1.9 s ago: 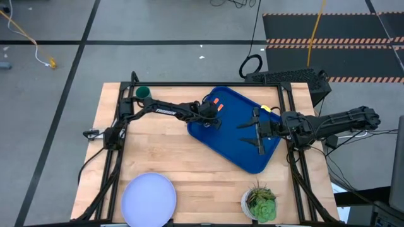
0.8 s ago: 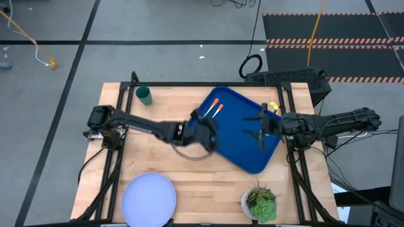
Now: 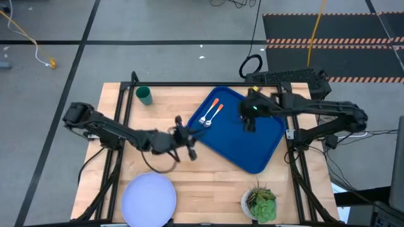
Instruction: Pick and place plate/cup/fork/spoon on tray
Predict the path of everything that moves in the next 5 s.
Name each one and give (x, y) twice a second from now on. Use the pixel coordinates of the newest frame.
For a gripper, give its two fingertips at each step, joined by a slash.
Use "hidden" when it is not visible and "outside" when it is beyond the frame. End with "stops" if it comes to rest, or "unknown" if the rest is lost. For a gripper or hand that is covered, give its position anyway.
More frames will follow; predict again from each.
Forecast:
blue tray: (236, 130) (236, 130) (236, 130) (236, 130) (236, 130) (236, 130) (236, 130) (236, 130) (236, 130) (235, 132) (228, 137)
robot's left gripper: (205, 129)/(207, 132) (196, 111)/(197, 113) (193, 107)/(193, 110) (184, 100)/(185, 103) (185, 102)/(185, 105) stops
robot's right gripper: (238, 115)/(240, 106) (244, 103)/(246, 95) (256, 105)/(257, 98) (261, 114)/(264, 108) (264, 114)/(265, 107) (262, 112)/(265, 106) (263, 116)/(267, 110) (262, 113)/(265, 107) (267, 115)/(271, 109) (270, 124)/(274, 119) (260, 130)/(265, 127)

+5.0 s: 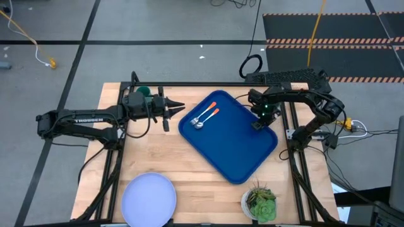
blue tray: (228, 137) (221, 140) (214, 143) (209, 146) (203, 149) stops
fork with orange handle: (203, 113) (198, 114) (192, 115) (189, 117) stops
spoon with orange handle: (207, 119) (201, 120) (194, 122) (191, 123) (188, 125) stops
robot's right gripper: (260, 130)/(265, 127) (254, 134)/(260, 130) (248, 141)/(253, 137) (245, 151)/(250, 147) (235, 156)/(240, 152) (235, 140)/(236, 132) (229, 134)/(224, 128) (221, 133)/(214, 130) (227, 126)/(220, 126) (231, 129)/(224, 129) (230, 131)/(224, 131)

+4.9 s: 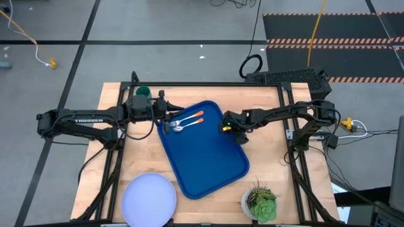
blue tray: (203, 149) (201, 153) (201, 153) (201, 153) (201, 152) (201, 151) (201, 144) (200, 141) (201, 139) (205, 135) (211, 130)
fork with orange handle: (187, 119) (187, 120) (187, 120) (187, 120) (187, 120) (189, 118) (194, 112) (201, 109) (208, 107) (220, 105) (233, 106)
spoon with orange handle: (188, 125) (187, 127) (187, 127) (187, 127) (187, 127) (188, 125) (193, 118) (200, 115) (206, 112) (216, 110) (227, 109)
robot's right gripper: (230, 130)/(224, 130) (230, 135)/(223, 134) (232, 139)/(226, 139) (231, 138)/(227, 137) (231, 138)/(227, 137) (231, 138)/(228, 137) (231, 139)/(229, 138) (234, 142)/(232, 140) (234, 146)/(232, 144) (232, 148)/(231, 145) (233, 151)/(232, 147)

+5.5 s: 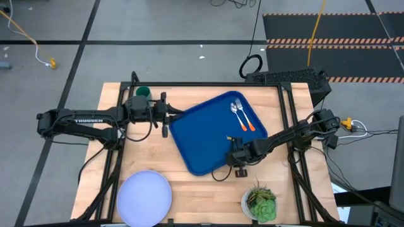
blue tray: (218, 133) (216, 136) (215, 138) (214, 140) (214, 140) (214, 140) (214, 140) (214, 140) (212, 140) (208, 141) (205, 141)
fork with orange handle: (245, 115) (244, 120) (244, 125) (244, 129) (244, 129) (244, 129) (244, 129) (244, 129) (242, 130) (239, 133) (237, 136)
spoon with orange handle: (238, 117) (238, 122) (237, 127) (237, 130) (237, 130) (237, 130) (237, 130) (237, 130) (236, 131) (232, 133) (229, 134)
robot's right gripper: (231, 161)/(230, 157) (222, 167)/(222, 164) (216, 171)/(216, 167) (216, 170)/(216, 167) (229, 142)/(231, 139) (252, 139)/(255, 137) (255, 141)/(262, 135) (256, 141)/(263, 135) (251, 146)/(258, 141) (245, 150)/(252, 145) (241, 154)/(248, 150)

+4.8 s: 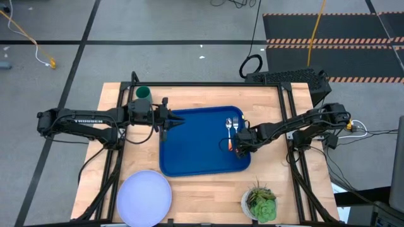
robot's right gripper: (241, 152)/(248, 148) (243, 154)/(250, 149) (240, 146)/(246, 141) (233, 144)/(235, 140) (234, 145)/(234, 145) (234, 149)/(234, 149) (233, 151)/(233, 151) stops

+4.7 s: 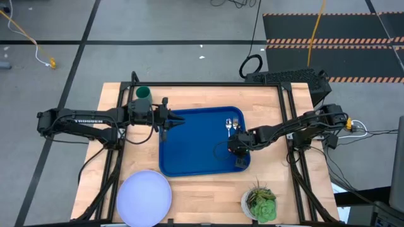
robot's left gripper: (185, 120)/(185, 123) (185, 120)/(185, 123) (185, 120)/(185, 123) (185, 120)/(185, 123) (179, 115)/(180, 117) (177, 130)/(177, 132) (174, 140)/(174, 142) (168, 141)/(168, 143) stops

